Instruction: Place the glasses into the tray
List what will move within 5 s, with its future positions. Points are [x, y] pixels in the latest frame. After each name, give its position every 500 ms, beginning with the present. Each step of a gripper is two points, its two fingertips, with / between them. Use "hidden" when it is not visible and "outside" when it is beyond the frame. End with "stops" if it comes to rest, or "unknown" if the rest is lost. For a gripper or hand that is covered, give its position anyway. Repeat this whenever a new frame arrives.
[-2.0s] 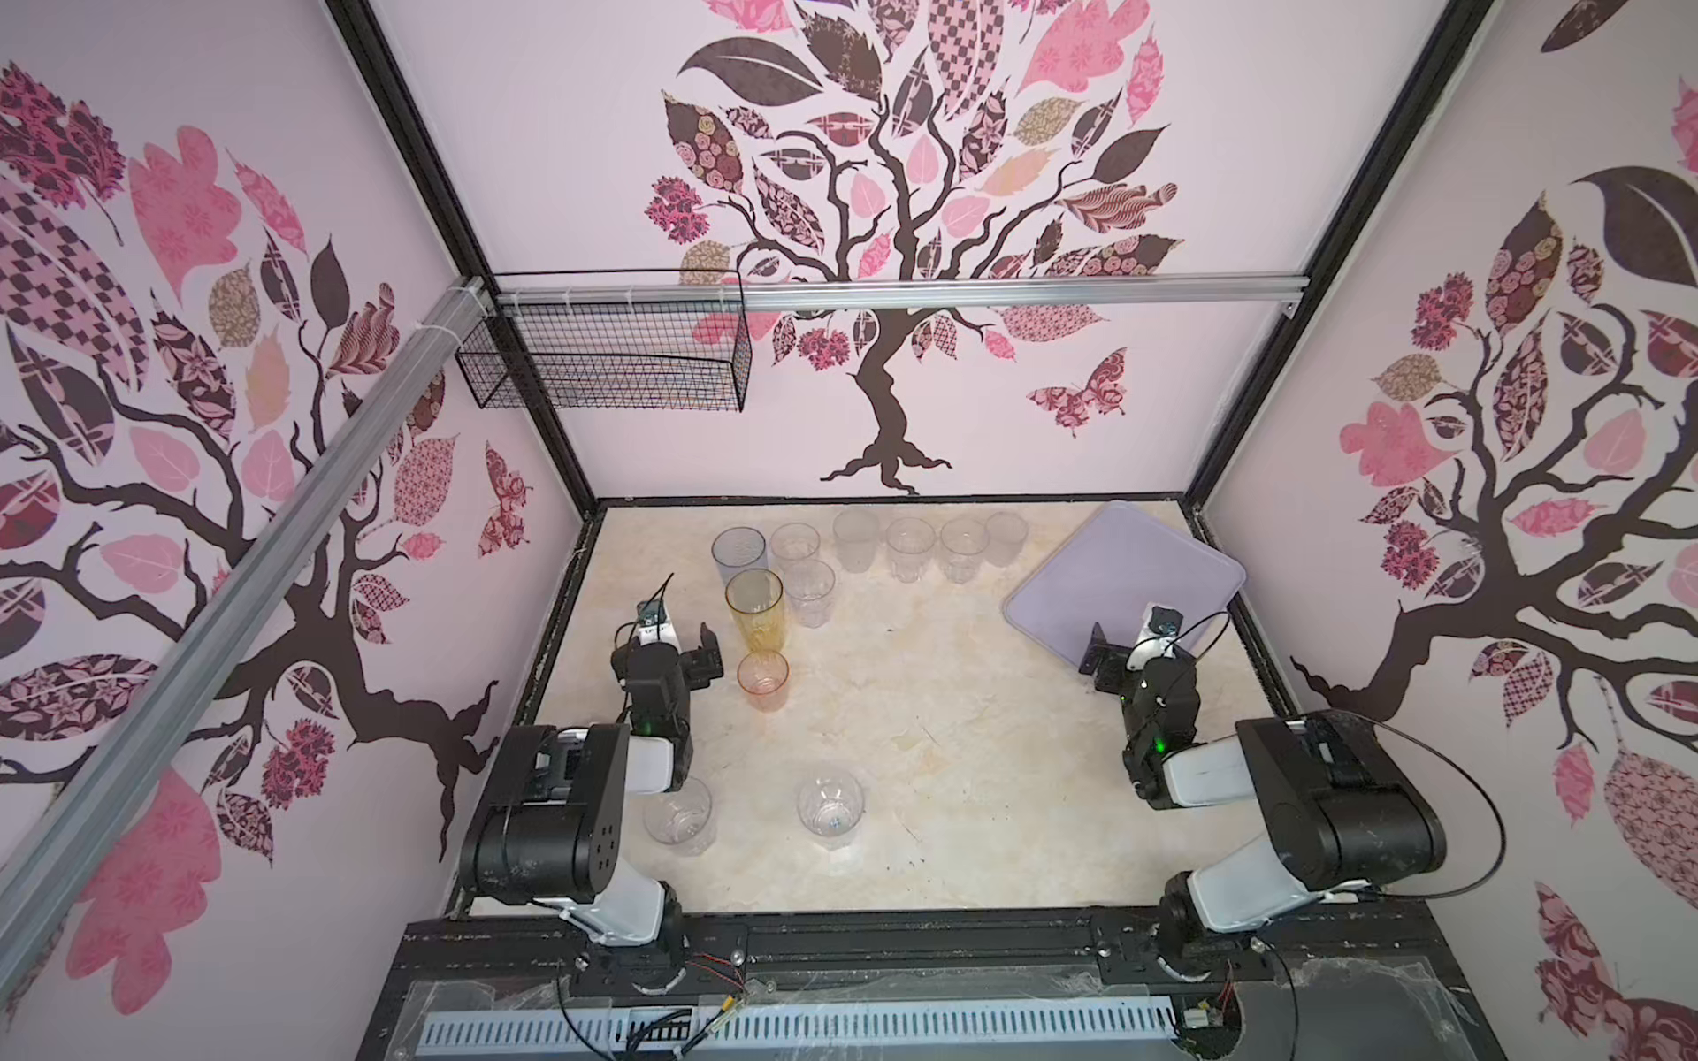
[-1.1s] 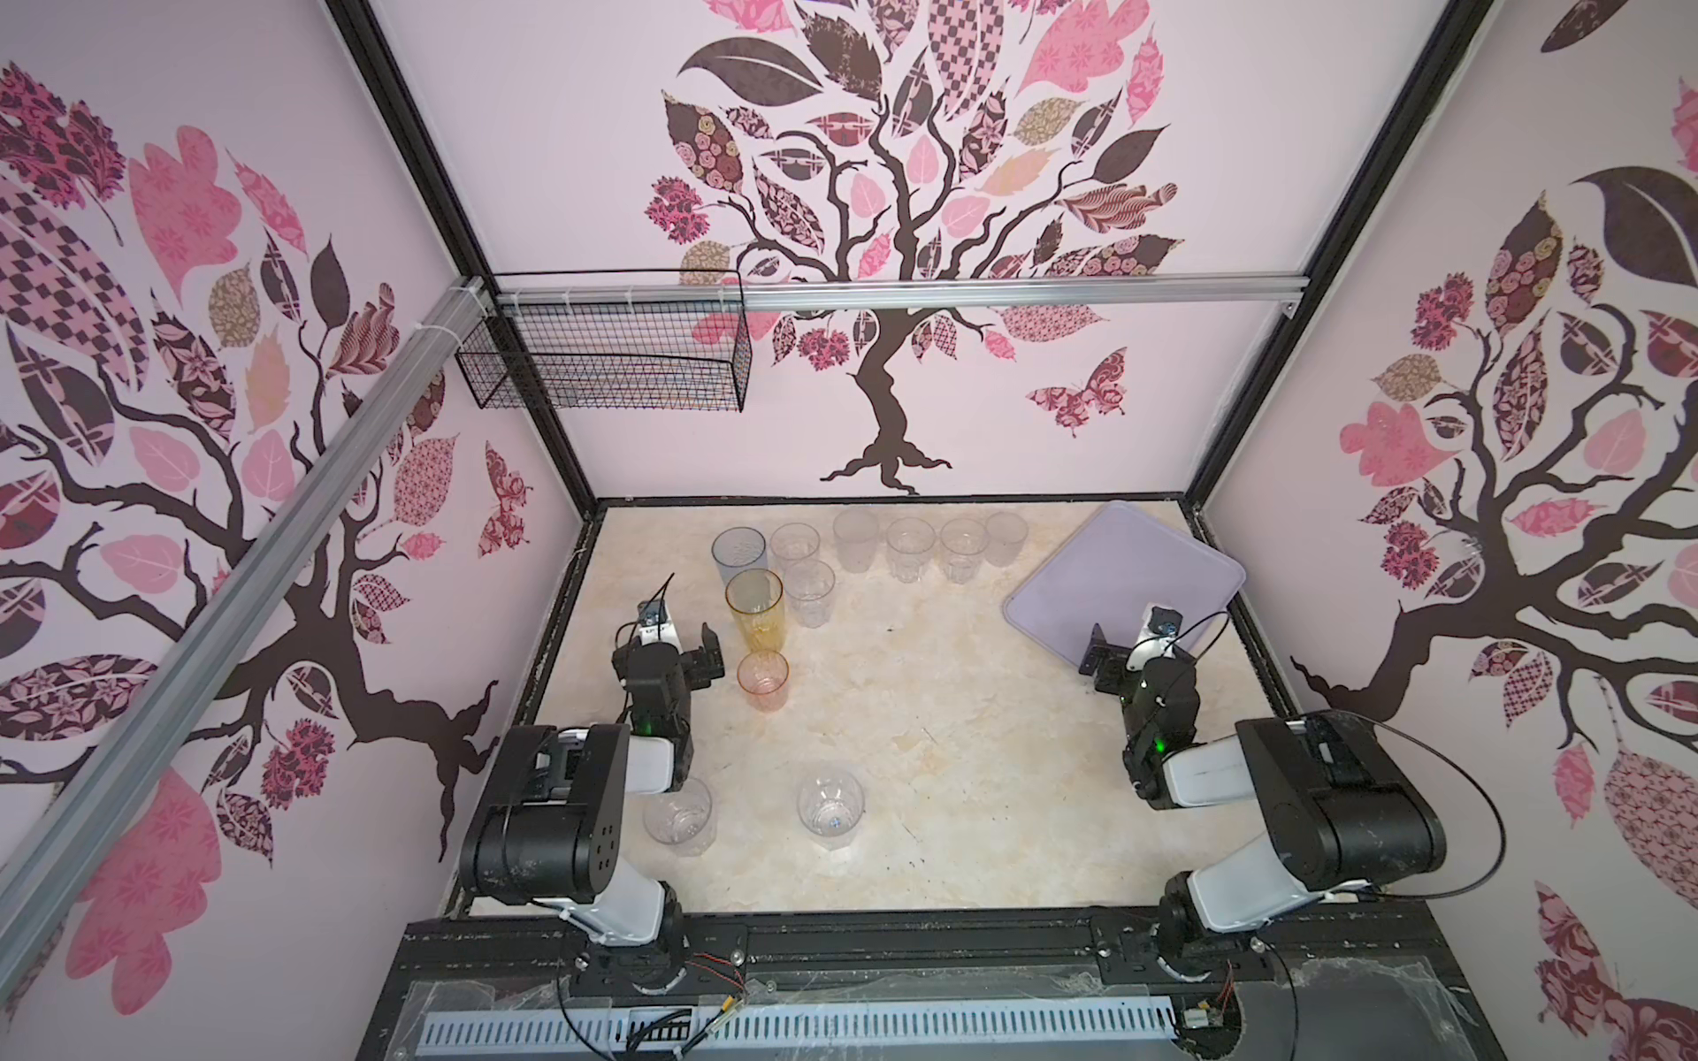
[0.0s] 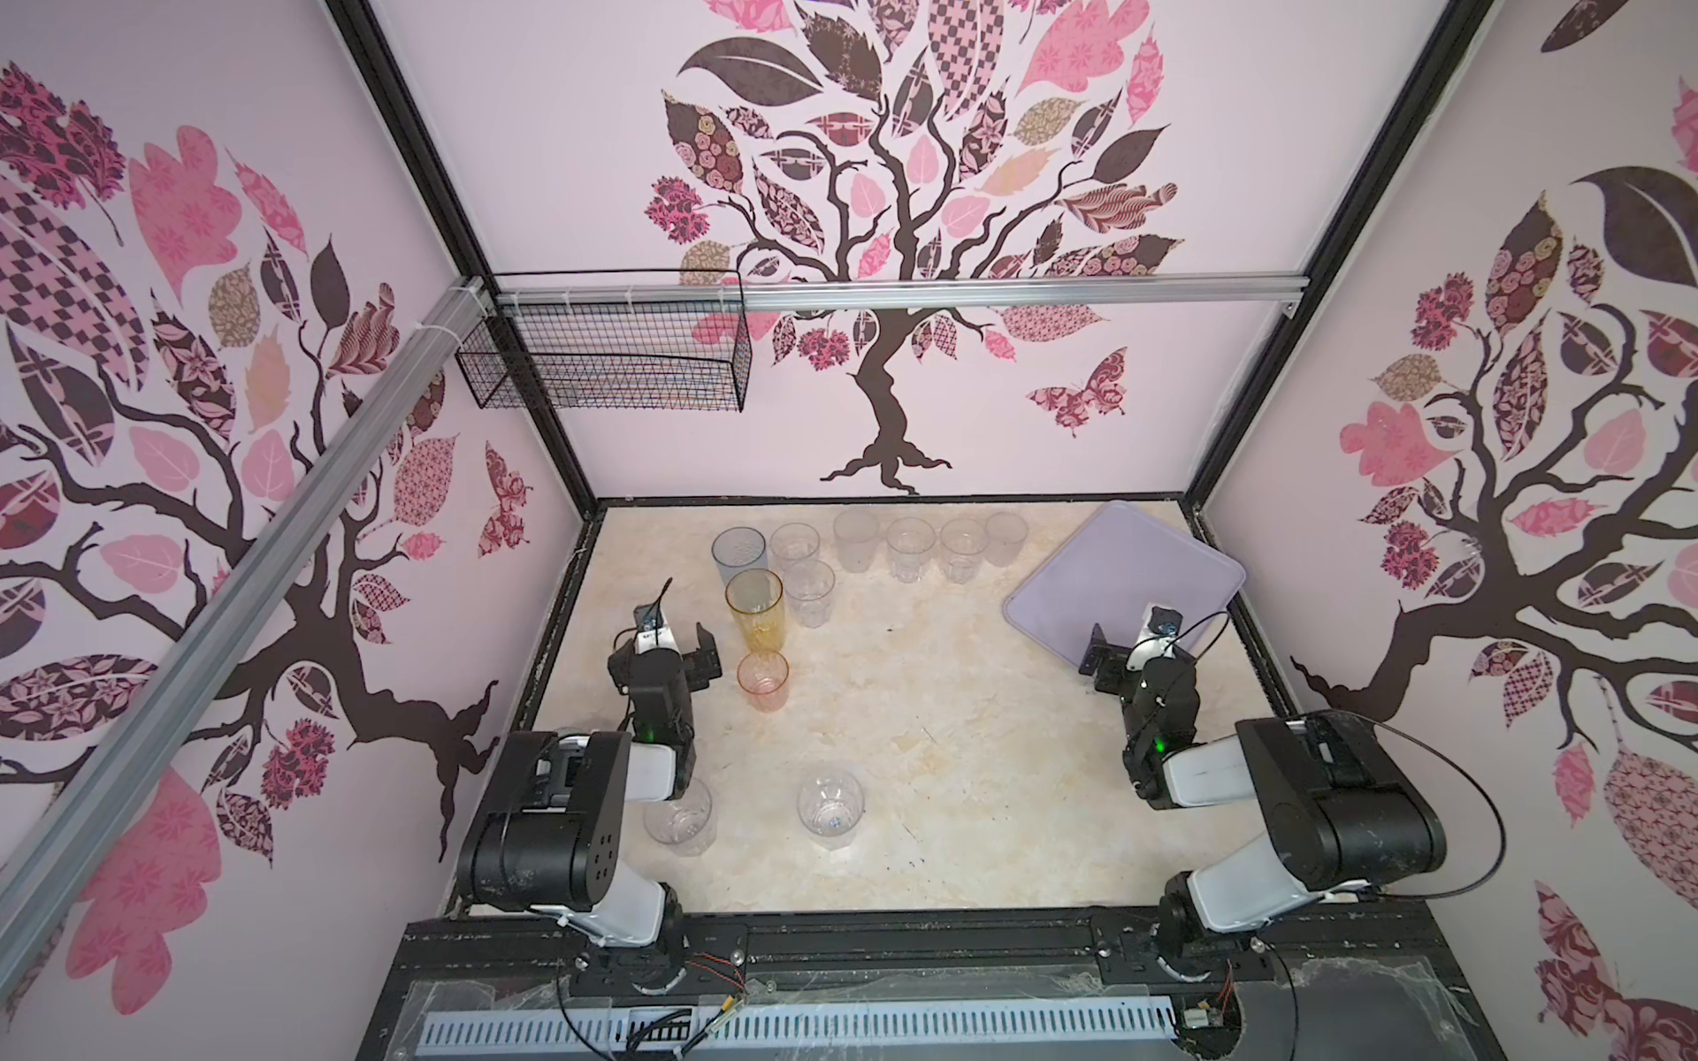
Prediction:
lavender tray: [1122, 602] [1122, 602] [1122, 602] [1122, 602] [1120, 602] [1089, 652] [1080, 666] [1080, 666] [1069, 672] [1060, 677] [1056, 679]
robot's left gripper: [635, 641]/[698, 627] [634, 644]/[699, 630] [623, 613]/[694, 594] [625, 596]/[682, 565] [780, 617]/[836, 619] [810, 629]/[862, 633] [811, 642]/[863, 646] [811, 650]/[861, 654] [726, 634]/[779, 626] [689, 603]/[733, 590] [698, 602]/[732, 592]
robot's right gripper: [1095, 628]/[1159, 639] [1087, 614]/[1152, 624] [1078, 584]/[1127, 615] [1067, 615]/[1114, 650] [1068, 657]/[1113, 693] [965, 703]/[1008, 733] [975, 660]/[1020, 690] [961, 714]/[1010, 738] [900, 707]/[951, 724] [928, 713]/[980, 726] [943, 729]/[991, 734]

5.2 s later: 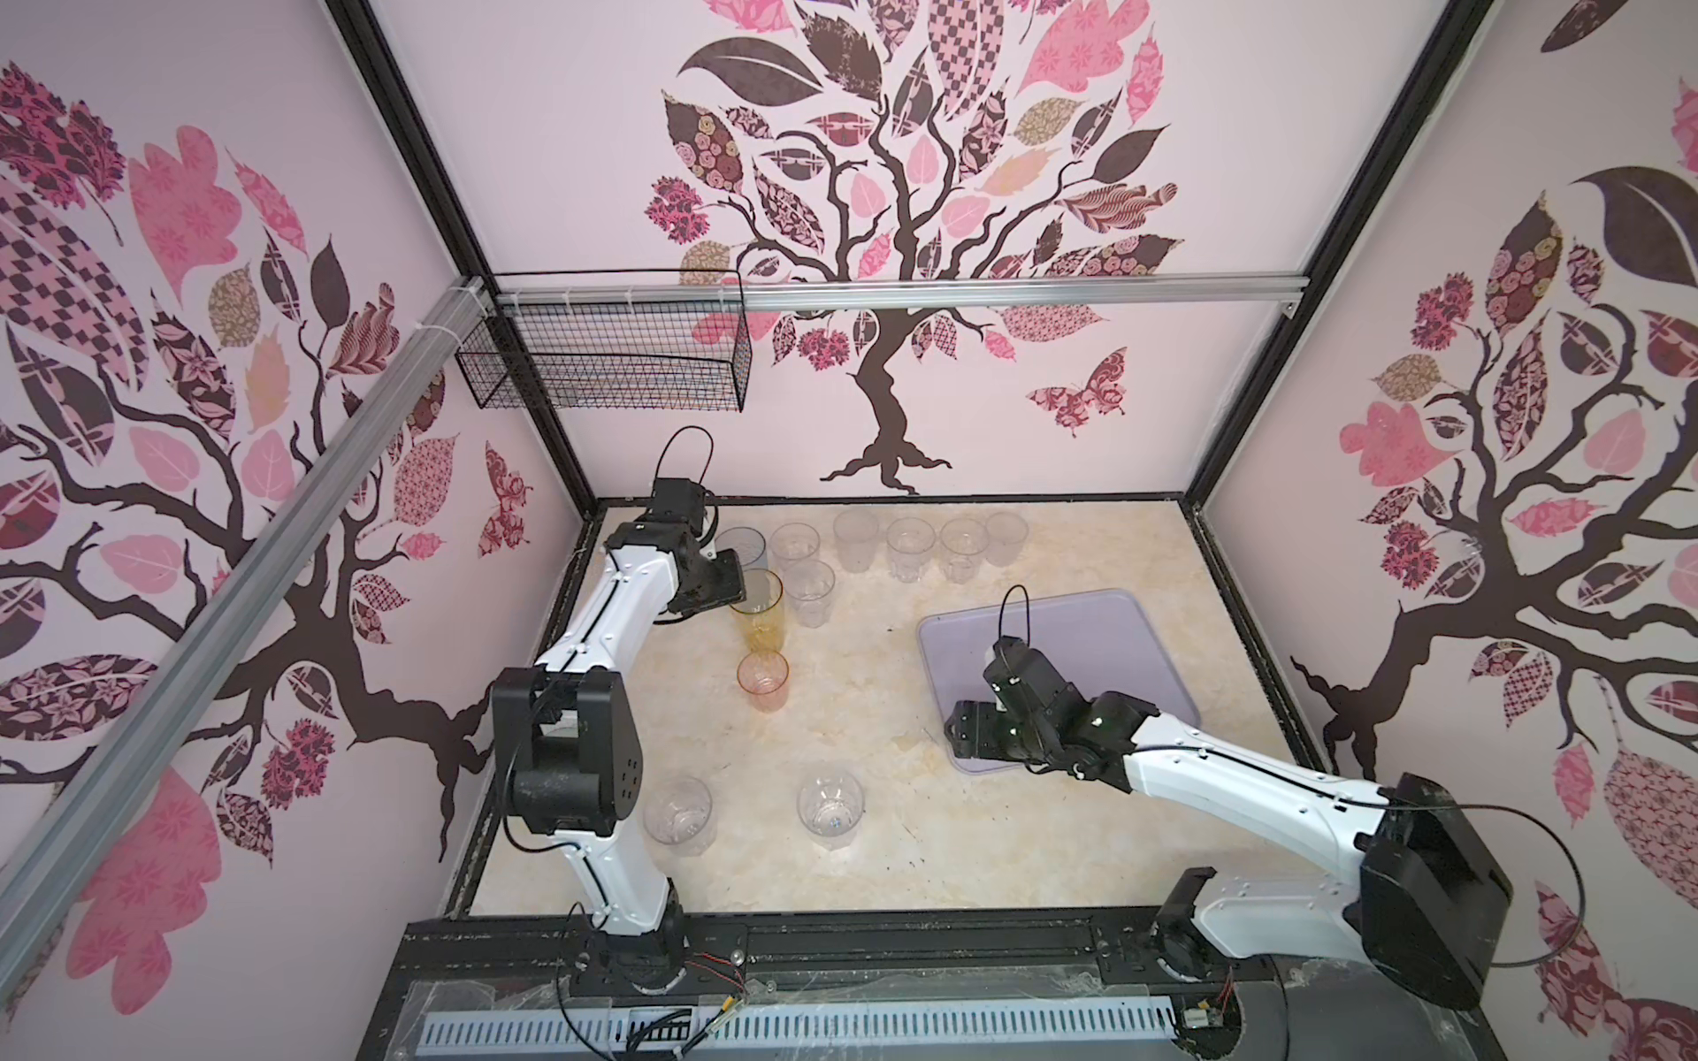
yellow glass: [756, 610] [769, 608] [823, 516] [895, 550] [945, 620] stops
robot's left gripper: [713, 597]/[742, 590] [735, 593]/[737, 593] [729, 502]/[731, 502] [917, 563]/[919, 564] [918, 587]/[920, 588] [913, 589]/[918, 590] [910, 581]/[925, 585] [906, 553]/[933, 560] [883, 551]/[913, 558] [836, 545]/[874, 551] [802, 538]/[846, 543]
robot's right gripper: [946, 730]/[995, 734] [951, 740]/[1002, 742] [952, 736]/[1004, 740] [1012, 680]/[1060, 704] [1015, 713]/[1066, 735] [1012, 725]/[1063, 747] [1002, 741]/[1053, 758] [982, 755]/[1034, 768] [931, 759]/[983, 770] [949, 740]/[1005, 749] [950, 738]/[1006, 747]

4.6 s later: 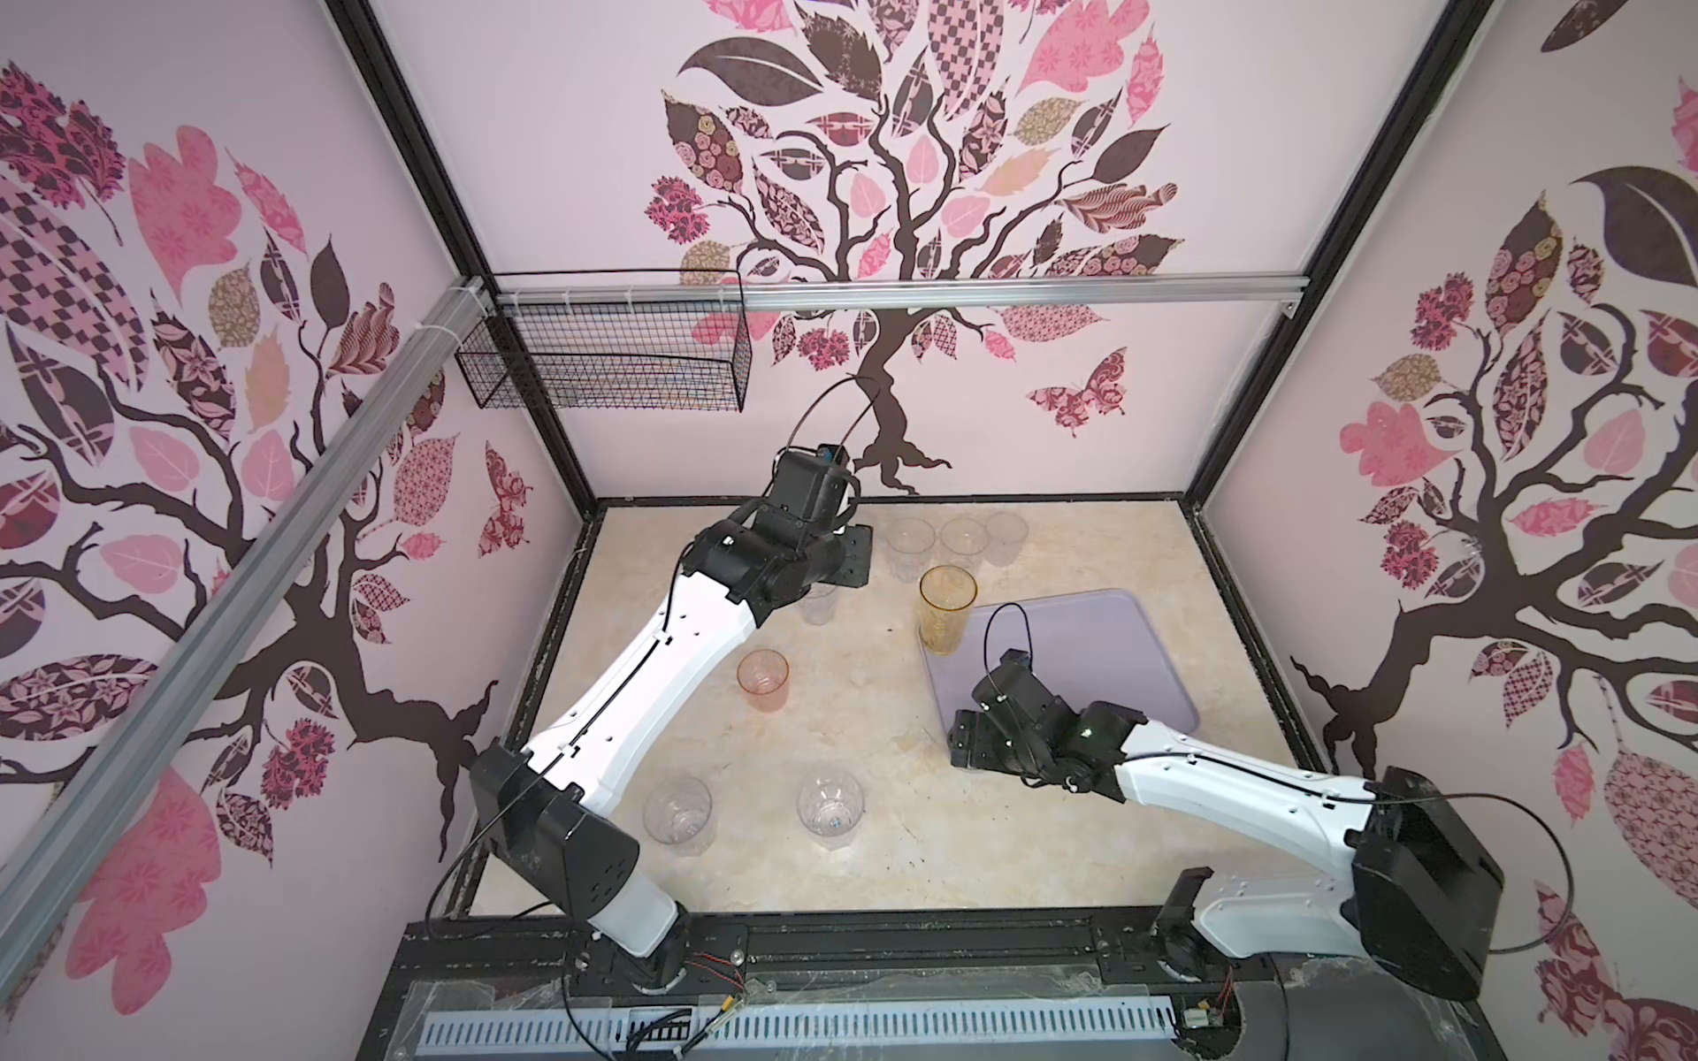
blue glass: hidden hidden hidden [743, 568] [743, 568] [743, 568] [743, 563] [723, 553] [866, 625] [954, 670] [965, 675]
robot's left gripper: [829, 542]/[868, 547] [791, 538]/[838, 543] [746, 538]/[793, 537] [656, 557]/[700, 543] [684, 565]/[713, 553] [696, 546]/[718, 537] [709, 545]/[711, 545] [681, 551]/[683, 550] [835, 592]/[837, 592] [935, 670]/[937, 670] [935, 648]/[936, 648]
robot's right gripper: [950, 739]/[1006, 748] [950, 738]/[1006, 747] [948, 736]/[1005, 745] [951, 683]/[1008, 690] [954, 695]/[1012, 699] [958, 710]/[1015, 716] [959, 725]/[1015, 733] [974, 703]/[1030, 717] [1012, 695]/[1065, 718] [1028, 702]/[1080, 728] [1024, 719]/[1075, 745]

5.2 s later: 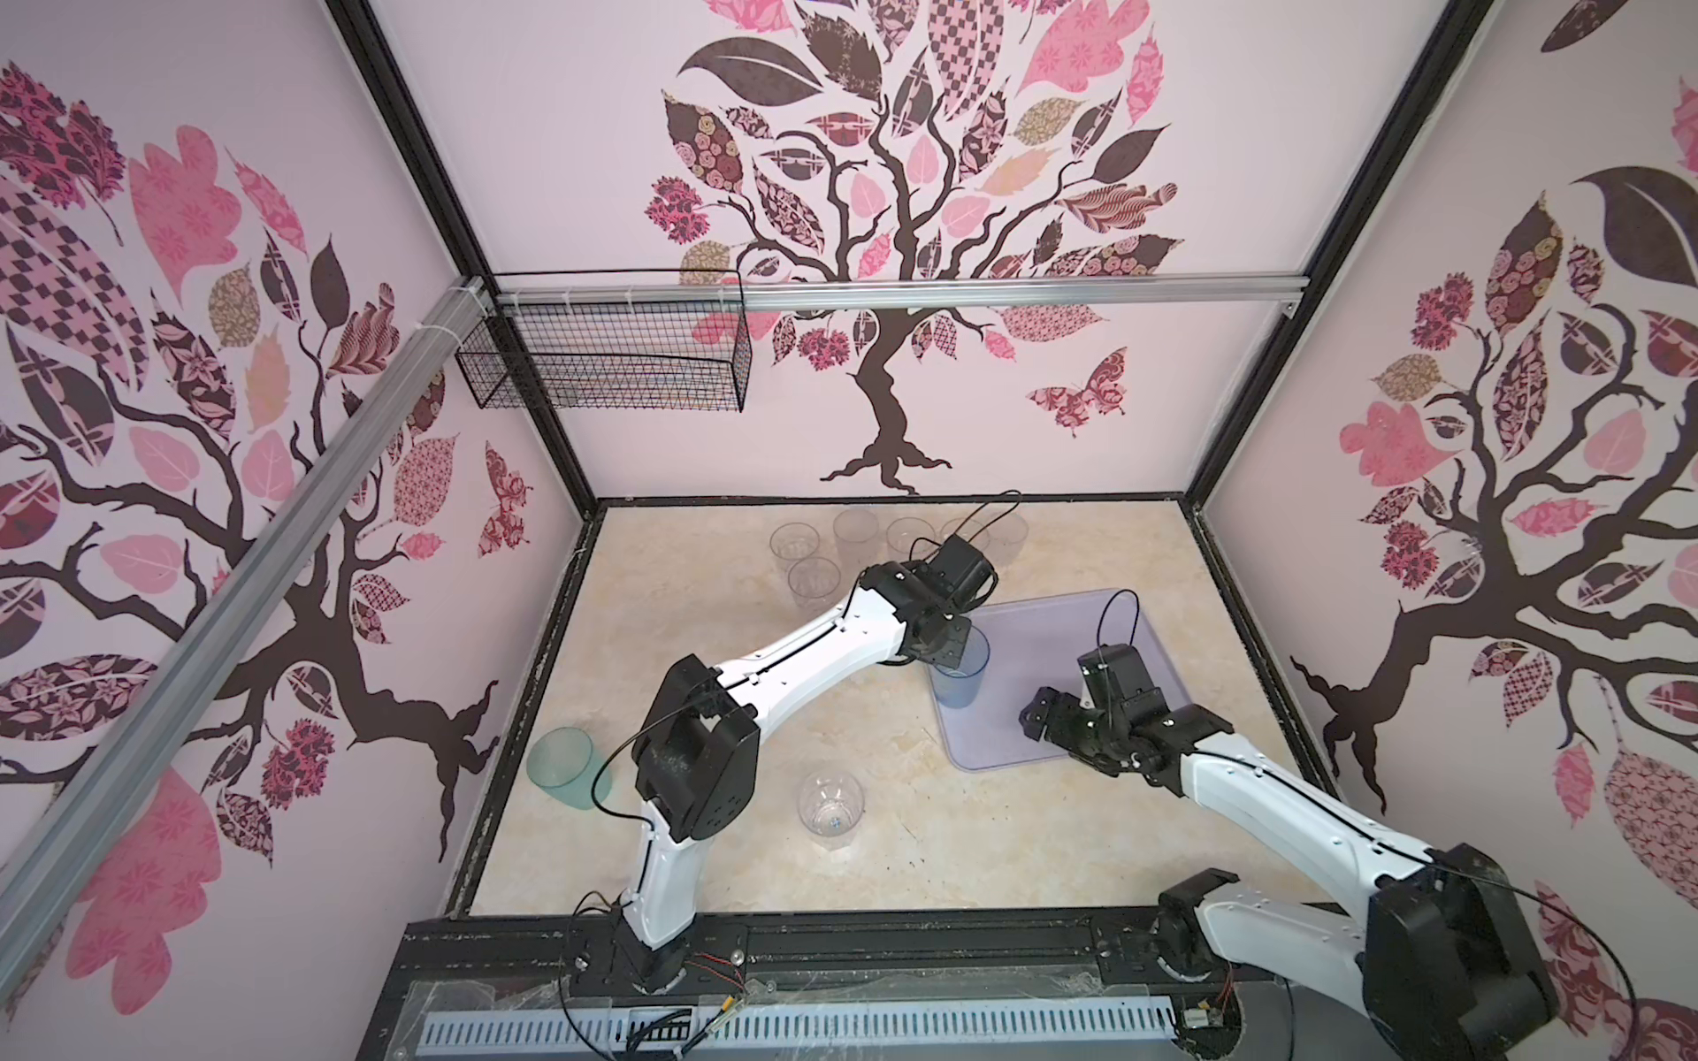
teal glass: [568, 767] [568, 767] [568, 767] [568, 767] [568, 767] [568, 767] [568, 767] [571, 761] [585, 735] [597, 714] hidden
robot's left gripper: [929, 640]/[931, 641] [934, 632]/[946, 636] [928, 614]/[951, 621] [864, 579]/[896, 589] [630, 648]/[677, 634] [571, 728]/[624, 690] [552, 748]/[596, 707] [578, 739]/[607, 709] [598, 717]/[600, 715] [649, 658]/[651, 656] [887, 701]/[890, 702]
robot's right gripper: [1022, 717]/[1072, 743] [1016, 725]/[1066, 748] [990, 738]/[1039, 759] [1000, 727]/[1054, 744] [936, 699]/[996, 694] [953, 721]/[1013, 715] [956, 726]/[1016, 719] [952, 721]/[1013, 717] [945, 721]/[1005, 719] [937, 709]/[996, 711] [1006, 662]/[1063, 682]

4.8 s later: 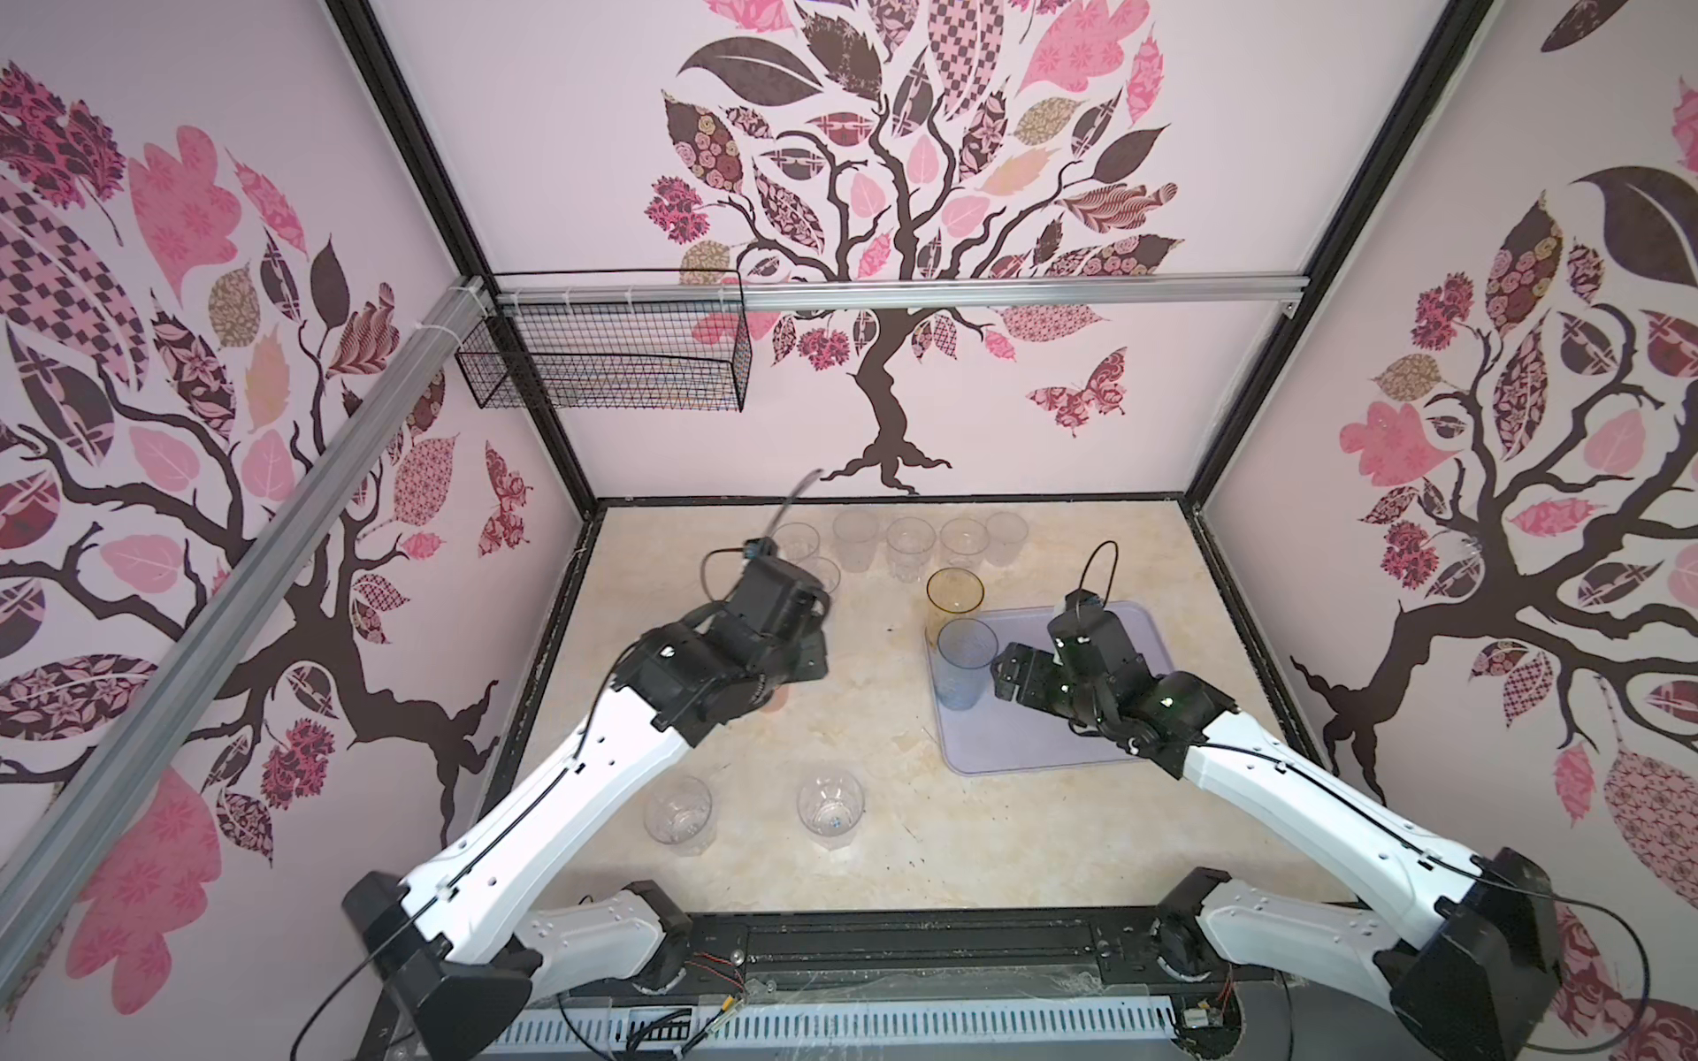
robot's left gripper: [801, 638]/[804, 637] [960, 748]/[962, 749] [1001, 741]/[1004, 742] [996, 740]/[1001, 743] [997, 717]/[1012, 725] [931, 604]/[953, 610] [723, 570]/[759, 562] [674, 631]/[711, 607] [672, 664]/[709, 637] [675, 663]/[714, 638] [630, 632]/[677, 608]
robot's right gripper: [991, 667]/[1047, 684] [1028, 674]/[1083, 699] [1038, 682]/[1093, 708] [1041, 693]/[1097, 719] [1041, 694]/[1096, 719] [1039, 686]/[1093, 709] [1005, 626]/[1062, 639] [884, 707]/[926, 686] [845, 769]/[880, 747] [845, 785]/[862, 773] [836, 761]/[840, 758]

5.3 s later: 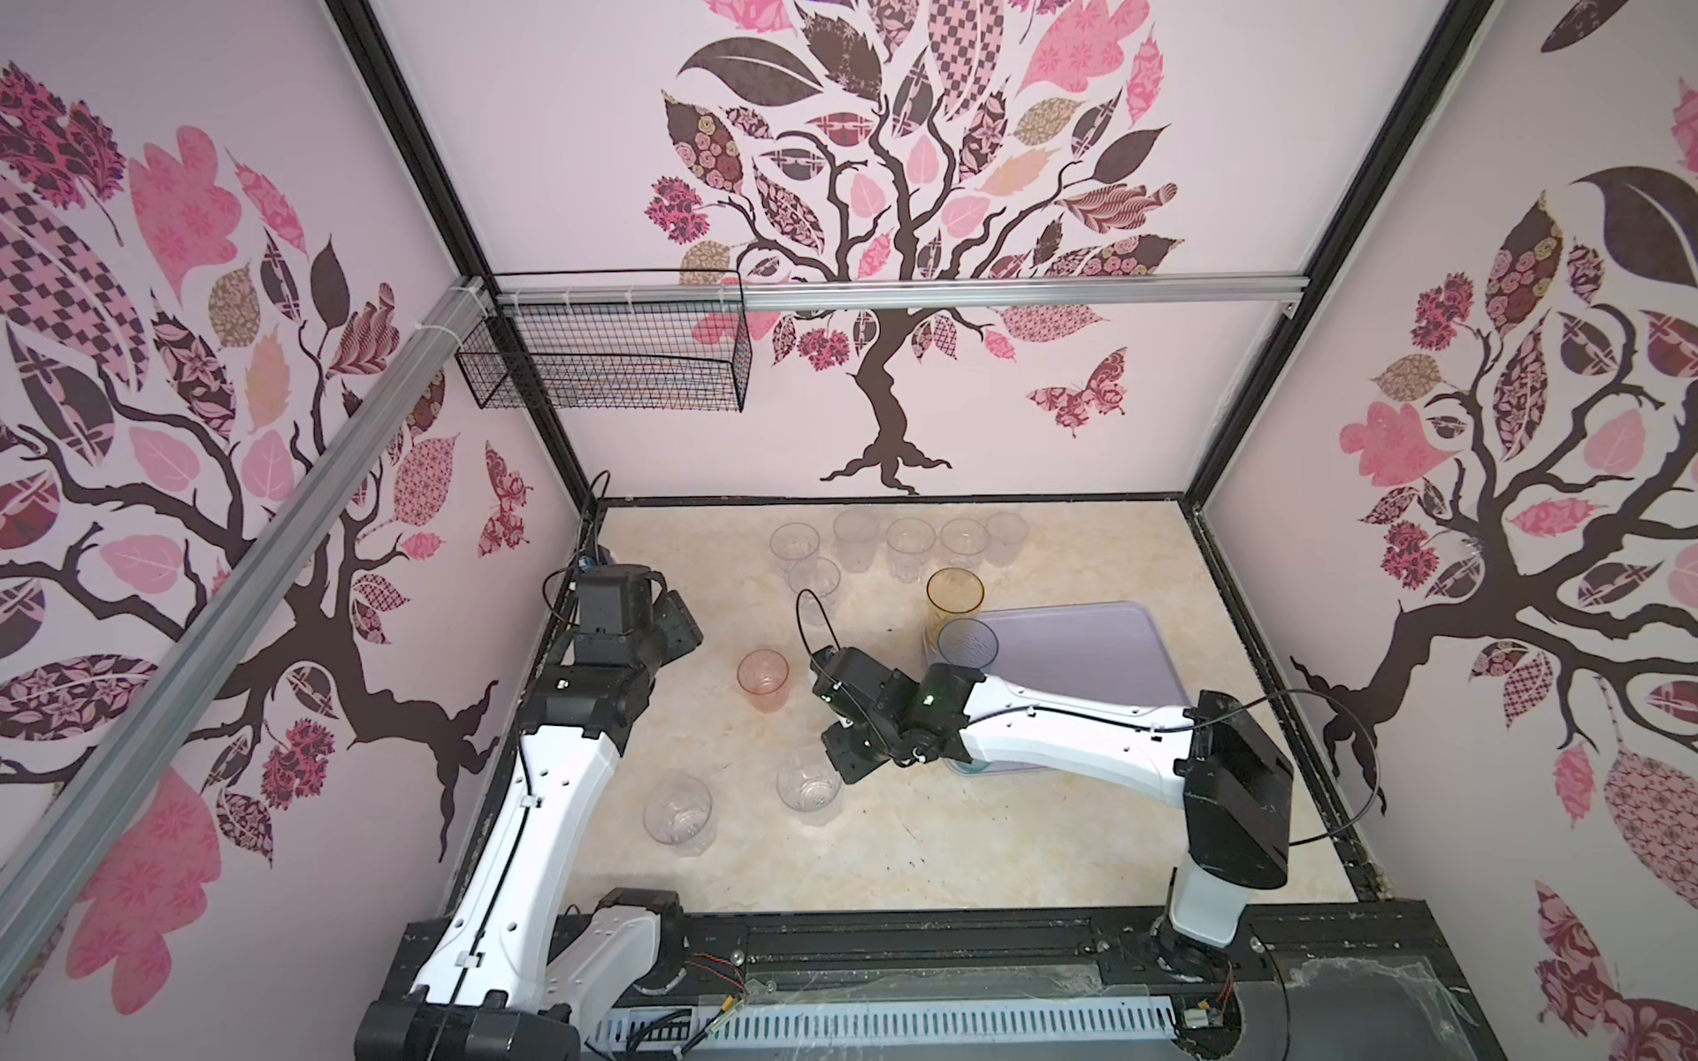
clear glass: [809, 785] [809, 785] [822, 762] [967, 613] [1033, 566] [1026, 607] [1013, 617] [1008, 621] [1009, 622] [1014, 618] hidden
robot's left gripper: [635, 630]/[682, 607] [649, 631]/[694, 608] [652, 640]/[697, 617] [703, 626]/[758, 620] [803, 642]/[856, 656] [798, 649]/[852, 665] [801, 651]/[855, 667] [803, 651]/[857, 668] [806, 653]/[859, 670] [774, 633]/[830, 648] [651, 643]/[711, 628]
robot's right gripper: [834, 753]/[845, 746] [820, 755]/[838, 745] [843, 754]/[846, 753] [974, 560]/[978, 560] [1069, 581]/[1072, 582] [1055, 615]/[1058, 615] [1041, 622]/[1044, 622] [1036, 616]/[1040, 617] [1027, 615]/[1046, 619] [1011, 544]/[1039, 547] [837, 598]/[872, 588]

